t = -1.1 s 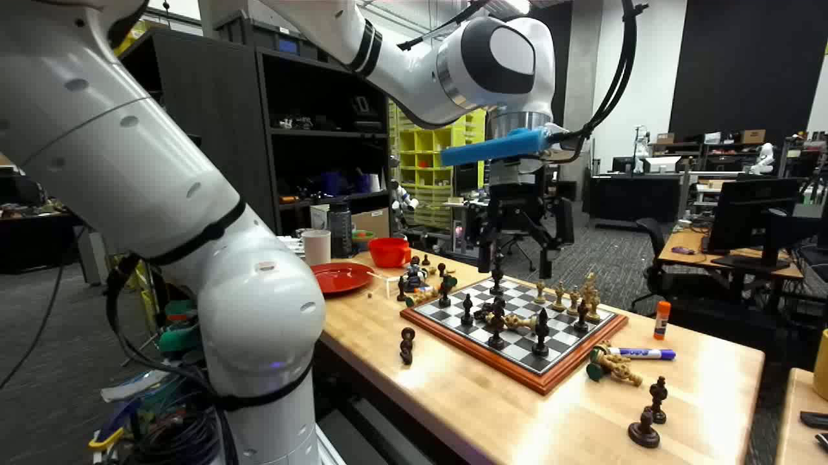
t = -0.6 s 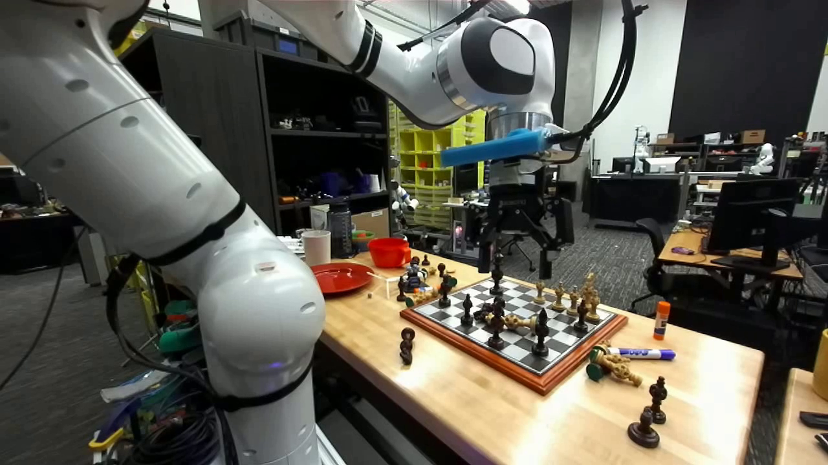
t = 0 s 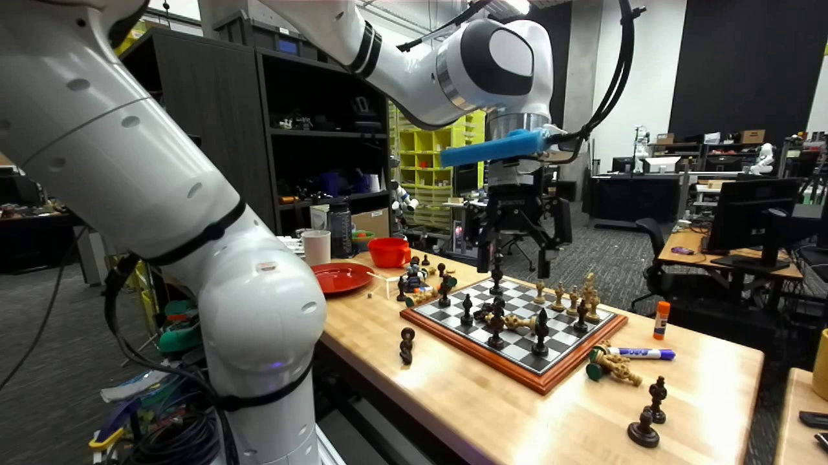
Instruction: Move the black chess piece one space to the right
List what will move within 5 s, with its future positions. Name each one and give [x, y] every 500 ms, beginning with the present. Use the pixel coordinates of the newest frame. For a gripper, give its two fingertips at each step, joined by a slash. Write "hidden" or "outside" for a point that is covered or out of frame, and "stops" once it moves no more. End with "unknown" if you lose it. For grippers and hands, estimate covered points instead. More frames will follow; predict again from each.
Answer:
gripper: [542, 281]/[486, 276] [496, 254]/[448, 257] [462, 248]/[421, 252] [453, 246]/[415, 247] [459, 248]/[423, 250] [460, 259]/[424, 259] [460, 274]/[424, 272] [456, 280]/[421, 278] [454, 284]/[425, 282] [447, 287]/[437, 287] [446, 289]/[436, 288]

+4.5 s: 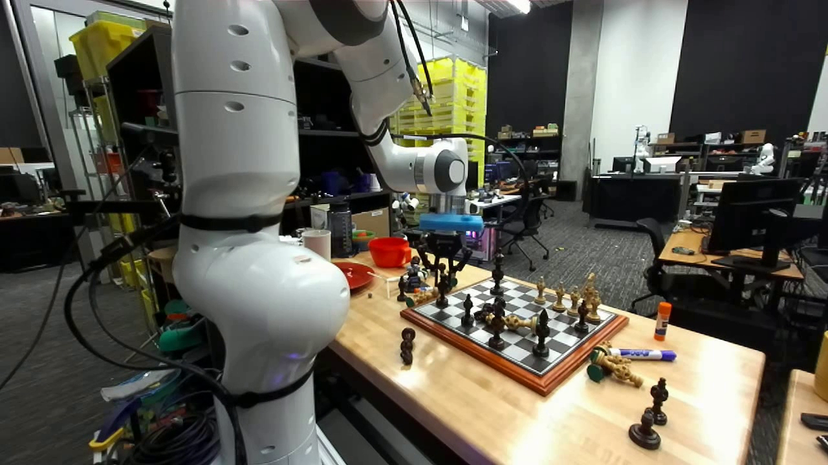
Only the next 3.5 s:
gripper: [447, 287]/[437, 286] [446, 289]/[435, 288] [442, 292]/[431, 291] [439, 293]/[428, 292] [438, 293]/[427, 292] [442, 277]/[415, 275] [446, 243]/[409, 239] [446, 234]/[410, 231]

